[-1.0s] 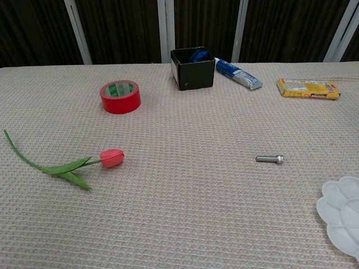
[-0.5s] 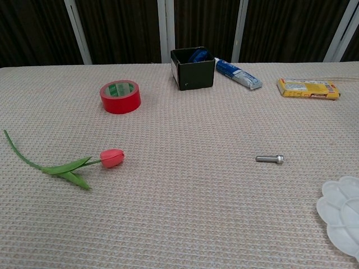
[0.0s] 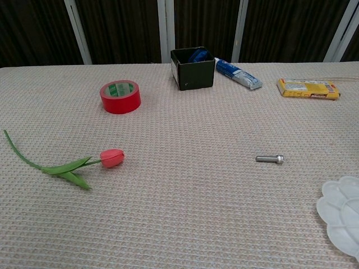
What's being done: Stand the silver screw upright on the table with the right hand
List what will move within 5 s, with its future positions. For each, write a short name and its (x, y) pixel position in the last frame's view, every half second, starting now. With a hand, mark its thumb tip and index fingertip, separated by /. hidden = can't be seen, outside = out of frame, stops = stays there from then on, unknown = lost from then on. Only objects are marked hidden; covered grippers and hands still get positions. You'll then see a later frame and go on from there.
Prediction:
right robot hand: outside (358, 136)/(352, 103) (298, 149)/(287, 121) (265, 154)/(260, 133) (258, 160)/(257, 142) (259, 160)/(260, 145) (258, 161)/(260, 148) (258, 164)/(259, 152) (258, 161)/(260, 152) stops

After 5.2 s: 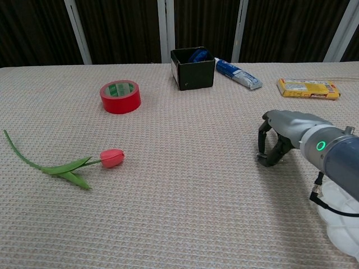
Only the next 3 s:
silver screw: (270, 157) (259, 144) (266, 144) (268, 145) stops
right robot hand: (259, 160)/(261, 152) (257, 142)/(260, 136) (265, 141)/(268, 136) (265, 143)/(269, 137) (271, 145)/(268, 131) (277, 145)/(269, 122) outside

